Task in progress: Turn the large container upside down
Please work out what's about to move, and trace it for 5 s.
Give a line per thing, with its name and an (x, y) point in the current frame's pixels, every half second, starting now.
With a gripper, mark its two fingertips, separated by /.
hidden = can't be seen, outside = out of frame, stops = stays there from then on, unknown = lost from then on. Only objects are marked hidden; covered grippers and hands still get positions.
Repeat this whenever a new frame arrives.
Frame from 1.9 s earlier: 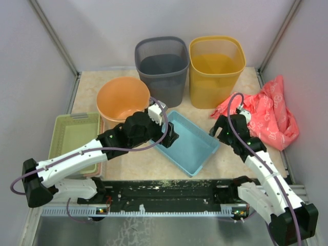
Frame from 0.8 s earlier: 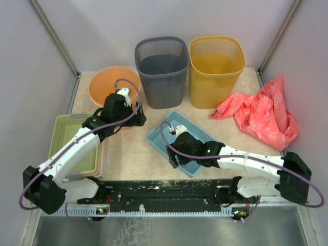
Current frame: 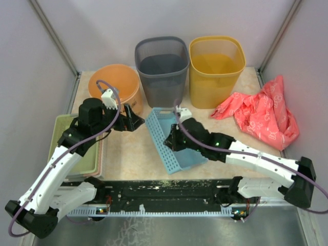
blue perforated basket: (175, 140) (168, 141) (174, 141) (179, 144) (177, 147) (182, 147) (205, 147) (219, 146) (233, 148) (248, 150) (251, 149)
robot's left gripper: (130, 119)/(144, 120) (129, 115)/(143, 117) (133, 118)/(146, 121) (137, 120)/(149, 124) (141, 129)/(153, 131) (155, 146)/(169, 145) (200, 135)/(212, 137) (160, 128)/(173, 129) (148, 132)/(163, 132) stops
robot's right gripper: (165, 142)/(165, 142) (157, 136)/(157, 136) (183, 134)/(183, 134) (196, 137)/(198, 141) (214, 129)/(223, 136) (225, 121)/(241, 130) (235, 121)/(254, 130) (210, 128)/(228, 133) (178, 141)/(196, 142) (205, 130)/(222, 137) (193, 139)/(209, 143)

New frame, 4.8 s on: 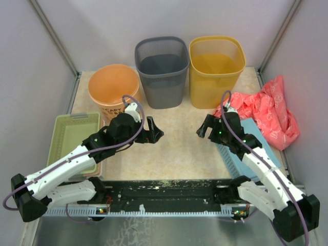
blue perforated basket: (248, 150) (255, 149) (257, 149) (256, 150) stops
yellow bin: (215, 72) (215, 72) (215, 72) (215, 72) (215, 72) (215, 72) (215, 72) (215, 72) (214, 73) (207, 84) (188, 103)
gray bin: (162, 72) (162, 72) (162, 72) (162, 72) (162, 72) (162, 72) (161, 69) (159, 66) stops
orange printed bucket: (116, 95) (116, 95) (116, 95) (116, 95) (116, 95) (116, 95) (113, 95) (110, 94) (107, 93) stops
robot's left gripper: (148, 132)/(163, 133) (148, 132)/(163, 133) (151, 130)/(167, 132) (152, 129)/(168, 132) (150, 129)/(166, 133) (172, 100)/(188, 103) (166, 86)/(181, 87) (148, 78)/(161, 76) (153, 81)/(166, 80) (148, 101)/(160, 104) (126, 120)/(141, 121)
robot's right gripper: (197, 132)/(214, 137) (206, 136)/(223, 144) (209, 126)/(225, 133) (202, 137)/(217, 142) (207, 123)/(224, 130) (216, 91)/(235, 97) (207, 73)/(223, 75) (187, 53)/(203, 51) (189, 67)/(194, 66) (194, 72)/(194, 72) (184, 103)/(184, 103)

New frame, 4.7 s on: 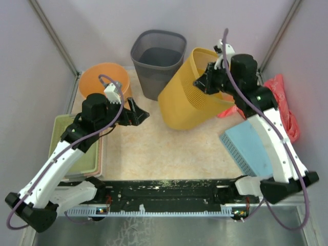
yellow bin: (197, 91) (183, 110) (170, 130) (167, 133) (171, 128) (173, 123) (167, 121) (167, 119) (184, 114) (201, 110) (206, 104)
robot's left gripper: (134, 113)/(149, 114) (125, 125)/(140, 125) (124, 135)/(138, 132) (123, 148)/(136, 141) (134, 138)/(144, 132) (141, 117)/(152, 112) (165, 98)/(171, 97) (155, 81)/(167, 83) (143, 118)/(157, 116) (176, 92)/(190, 95) (131, 124)/(145, 123)
robot's right gripper: (194, 83)/(194, 83) (178, 116)/(178, 116) (186, 120)/(191, 121) (192, 117)/(195, 118) (197, 112)/(197, 112) (205, 105)/(206, 106) (197, 125)/(199, 127) (212, 115)/(220, 118) (223, 126)/(235, 129) (229, 126)/(244, 126) (187, 138)/(198, 128)

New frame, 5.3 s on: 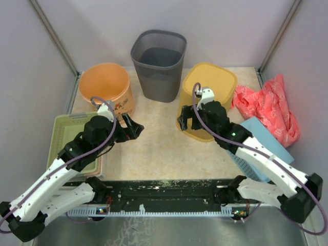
yellow bin: (207, 101) (218, 84) (216, 83) (229, 74) (237, 69) (240, 67) stops
gray bin: (159, 66) (159, 66) (159, 66) (159, 66) (159, 66) (159, 66) (159, 66) (162, 70) (179, 100) (195, 130) (194, 146)
robot's left gripper: (128, 129)/(143, 127) (125, 130)/(140, 127) (122, 130)/(138, 127) (119, 132)/(135, 128) (125, 129)/(141, 127) (132, 103)/(150, 104) (160, 54)/(179, 58) (172, 62)/(184, 66) (188, 70)/(188, 70) (190, 91)/(190, 91) (170, 113)/(172, 114)
robot's right gripper: (179, 118)/(196, 114) (200, 91)/(217, 96) (174, 87)/(191, 89) (202, 77)/(216, 84) (193, 72)/(209, 77) (200, 80)/(217, 86) (216, 122)/(234, 127) (220, 128)/(238, 134) (226, 126)/(244, 134) (236, 107)/(256, 118) (224, 124)/(244, 131)

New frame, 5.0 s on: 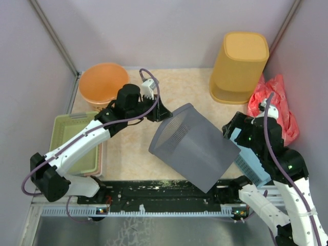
gray bin: (194, 147) (191, 150) (189, 145) (178, 128) (175, 125) (173, 124) (177, 121) (189, 116) (197, 114) (193, 110) (190, 106)
robot's left gripper: (169, 113)/(172, 115) (165, 125)/(174, 128) (160, 128)/(171, 131) (154, 123)/(167, 125) (145, 120)/(161, 123) (139, 119)/(151, 119) (141, 115)/(147, 115) (154, 118)/(160, 118) (156, 123)/(168, 123) (143, 112)/(158, 113) (124, 104)/(142, 103)
robot's right gripper: (224, 127)/(244, 134) (224, 157)/(241, 168) (215, 157)/(221, 163) (205, 124)/(216, 131) (208, 114)/(219, 120) (206, 127)/(209, 129) (209, 124)/(210, 125) (207, 109)/(208, 109) (186, 109)/(189, 110) (212, 98)/(224, 98) (196, 135)/(204, 135)

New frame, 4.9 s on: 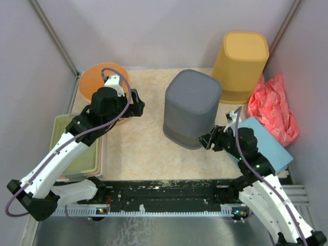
gray bin: (192, 109) (184, 89) (183, 79) (186, 71) (188, 68) stops
orange printed bucket: (107, 93) (107, 93) (107, 93) (107, 93) (107, 93) (107, 93) (135, 86) (170, 118) (180, 137) (179, 135) (177, 132)
robot's left gripper: (125, 104)/(144, 104) (117, 101)/(137, 99) (108, 97)/(128, 95) (106, 100)/(127, 97) (108, 82)/(127, 81) (130, 85)/(130, 85) (146, 75)/(146, 75) (168, 115)/(168, 115) (159, 109)/(168, 110) (158, 117)/(161, 118) (161, 108)/(163, 108)
robot's right gripper: (198, 137)/(206, 136) (186, 95)/(195, 99) (175, 115)/(183, 116) (170, 90)/(180, 91) (174, 116)/(184, 115) (208, 129)/(220, 130) (235, 118)/(248, 121) (240, 118)/(254, 121) (214, 133)/(225, 138) (201, 144)/(207, 151) (190, 145)/(197, 149)

